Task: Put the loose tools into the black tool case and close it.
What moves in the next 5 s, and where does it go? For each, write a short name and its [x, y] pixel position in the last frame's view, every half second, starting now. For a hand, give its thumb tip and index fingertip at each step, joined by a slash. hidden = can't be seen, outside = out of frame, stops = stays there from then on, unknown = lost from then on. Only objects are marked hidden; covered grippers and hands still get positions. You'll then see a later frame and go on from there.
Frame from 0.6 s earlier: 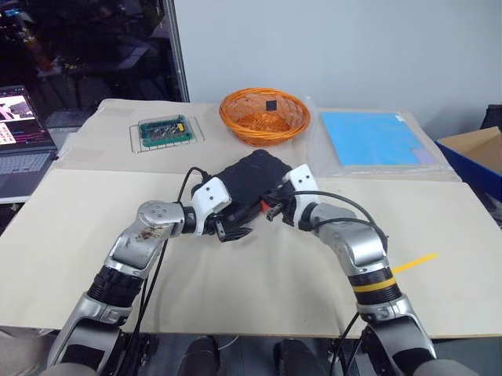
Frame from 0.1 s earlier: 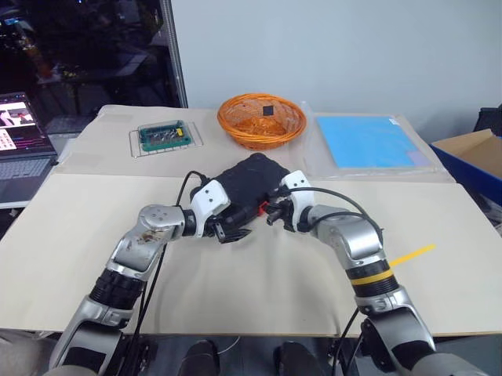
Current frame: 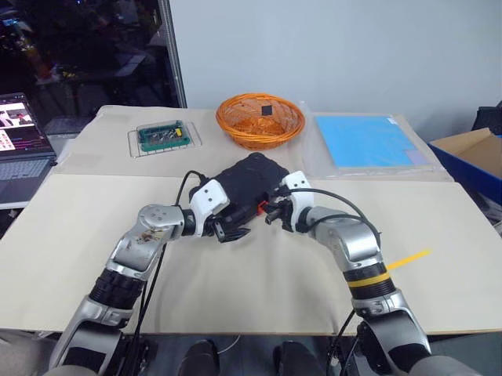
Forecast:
left robot hand: [218, 194]/[251, 230] [217, 194]/[250, 230] [217, 194]/[249, 230] [215, 193]/[247, 230] [213, 193]/[245, 230] stops
right robot hand: [269, 195]/[264, 207] [270, 199]/[261, 211] [271, 203]/[258, 216] [271, 205]/[255, 217] [270, 206]/[257, 216] [269, 203]/[258, 211] [268, 200]/[255, 210] [266, 201]/[261, 217] [263, 203]/[271, 222] [258, 197]/[266, 216] [254, 193]/[262, 214]

